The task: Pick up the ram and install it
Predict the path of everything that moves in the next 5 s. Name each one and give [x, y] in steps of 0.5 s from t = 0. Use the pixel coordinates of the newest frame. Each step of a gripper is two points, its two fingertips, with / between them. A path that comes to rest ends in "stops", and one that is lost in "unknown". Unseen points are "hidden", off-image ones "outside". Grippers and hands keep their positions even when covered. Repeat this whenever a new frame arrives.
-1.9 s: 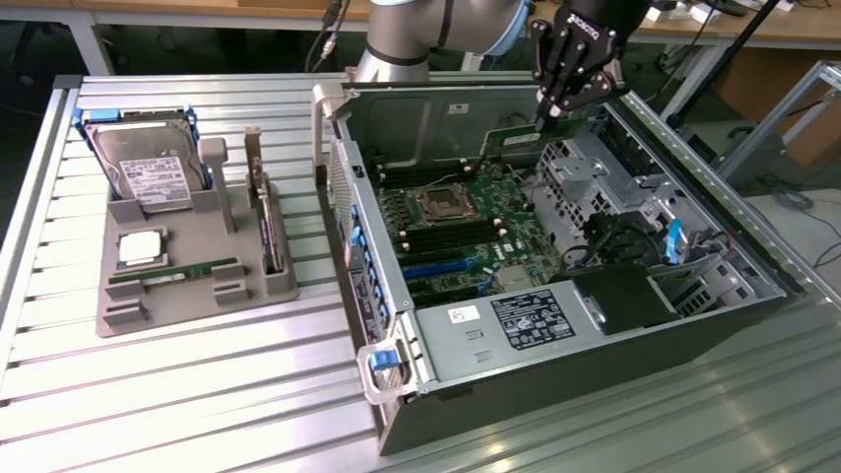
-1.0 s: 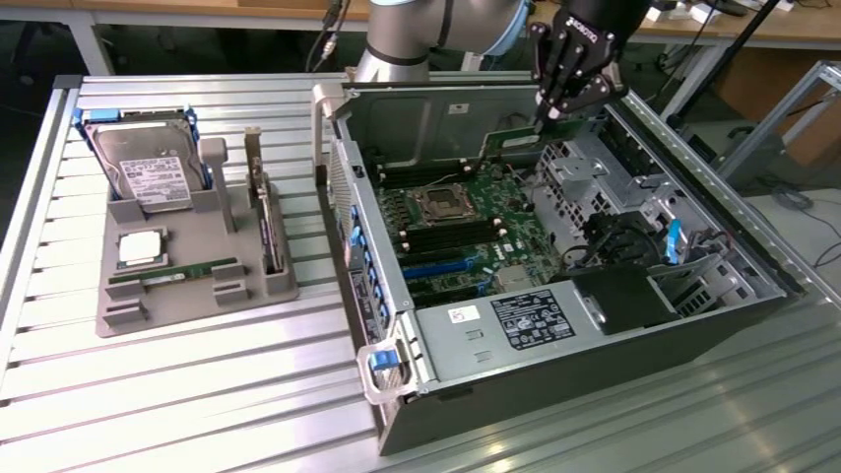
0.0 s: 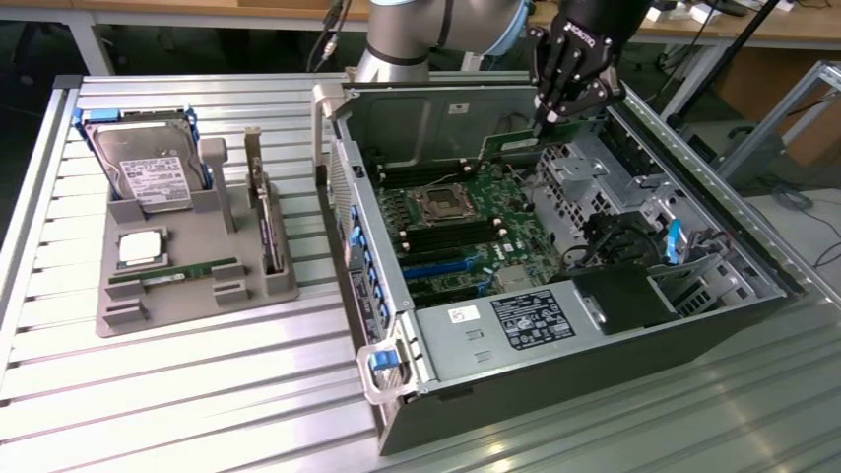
gripper: [537, 130]/[538, 132] [536, 131]/[537, 133] [535, 133]/[537, 135] [535, 135]/[536, 136] [534, 137]/[535, 138] [533, 139]/[534, 140] [532, 141]/[533, 142] stops

